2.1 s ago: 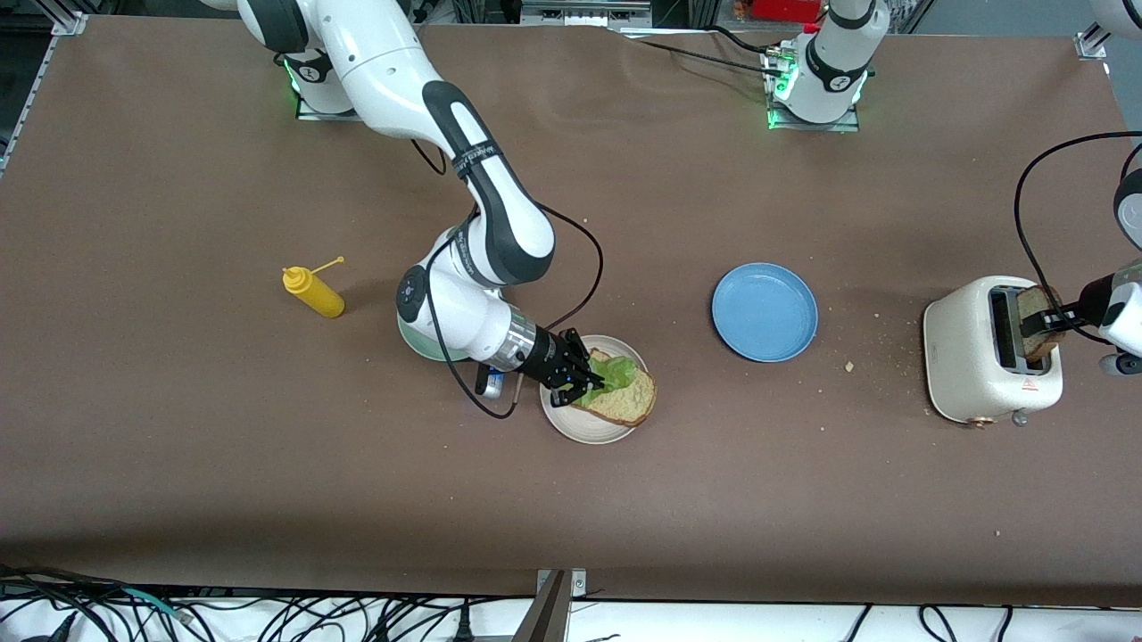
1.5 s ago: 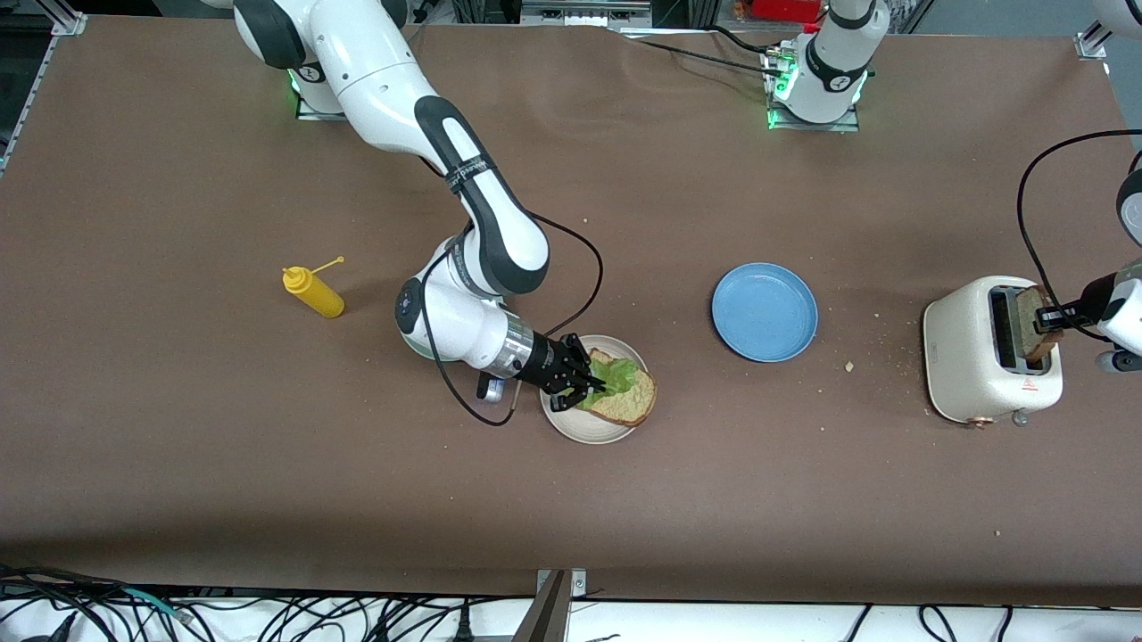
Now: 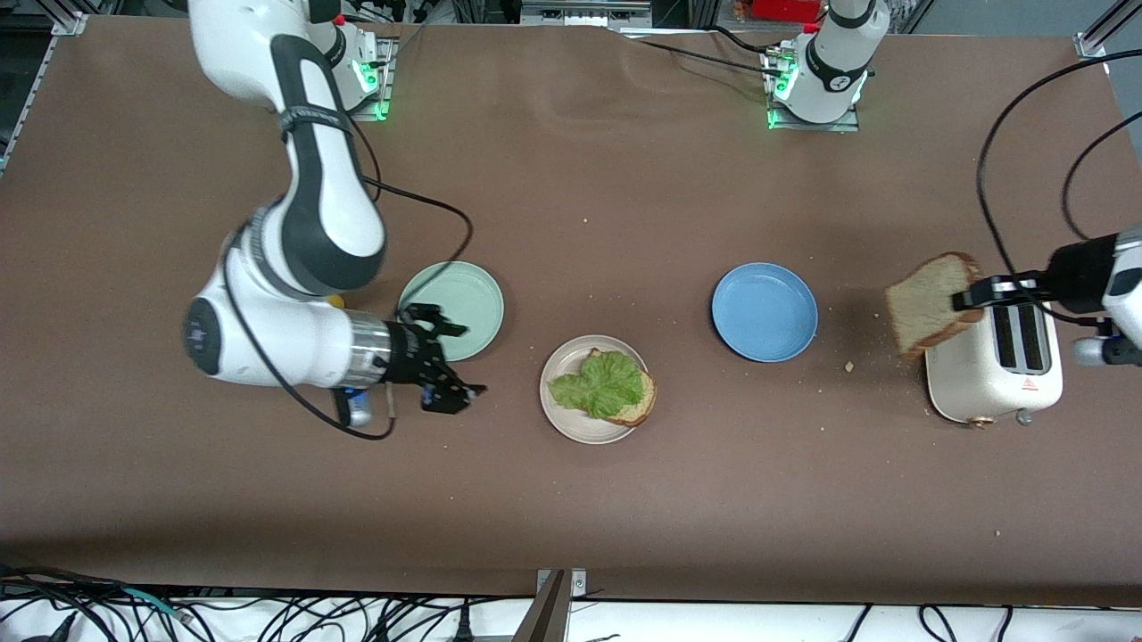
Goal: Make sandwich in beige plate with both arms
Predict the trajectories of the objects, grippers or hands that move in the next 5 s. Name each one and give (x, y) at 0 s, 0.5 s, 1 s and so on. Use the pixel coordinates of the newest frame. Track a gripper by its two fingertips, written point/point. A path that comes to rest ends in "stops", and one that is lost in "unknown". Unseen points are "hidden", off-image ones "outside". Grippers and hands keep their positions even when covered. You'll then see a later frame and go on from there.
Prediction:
bread slice: (933, 303) (778, 326) (623, 350) (595, 359) (590, 365) stops
robot's left gripper: (955, 301)/(960, 301) (756, 311)/(759, 311) (626, 352)/(629, 352) (601, 368)/(604, 368) (602, 370)/(610, 371) (614, 384)/(641, 386) (656, 409)/(686, 410) (725, 414)/(767, 419) (820, 385)/(872, 394) (886, 347)/(945, 355) (924, 324)/(984, 329)
robot's right gripper: (464, 333)/(480, 388) (273, 299)/(315, 336) (127, 290)/(183, 312) (113, 288)/(172, 305) (126, 285)/(189, 300) (122, 284)/(184, 300) (99, 287)/(163, 300) (97, 294)/(162, 305) (72, 281)/(141, 288) (59, 271)/(125, 276) (88, 256)/(158, 262)

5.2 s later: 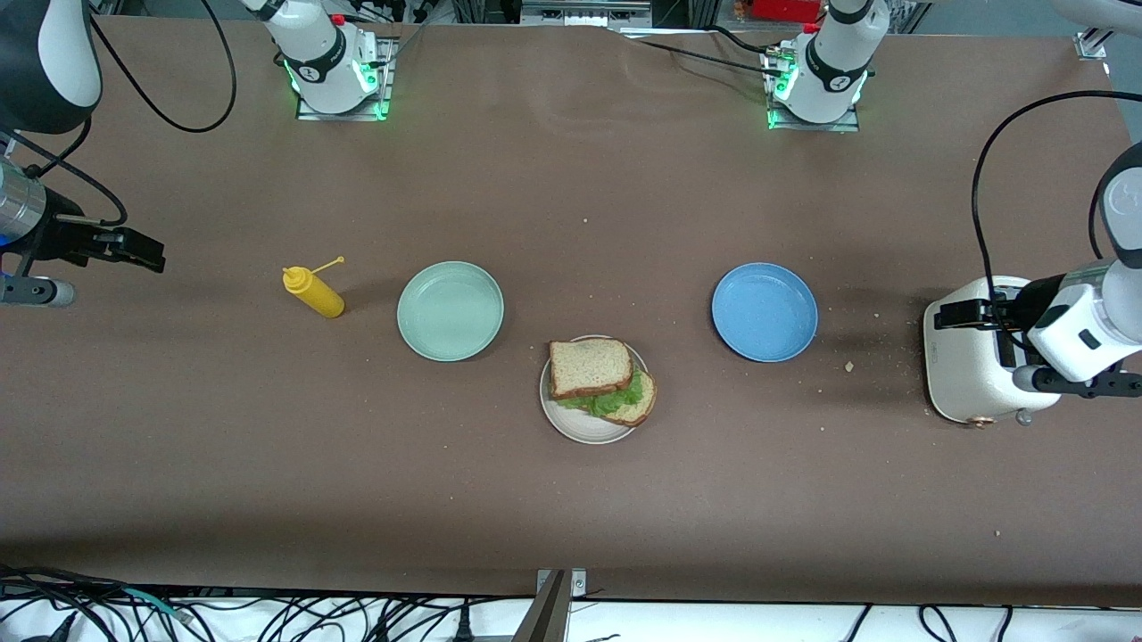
robot's left gripper: (939, 321)/(999, 325) (962, 308)/(1023, 310) (976, 272)/(1039, 277) (987, 222)/(1064, 228) (1005, 184)/(1082, 190) (977, 193)/(1053, 202) (985, 189)/(1061, 196) (980, 194)/(1053, 200) stops

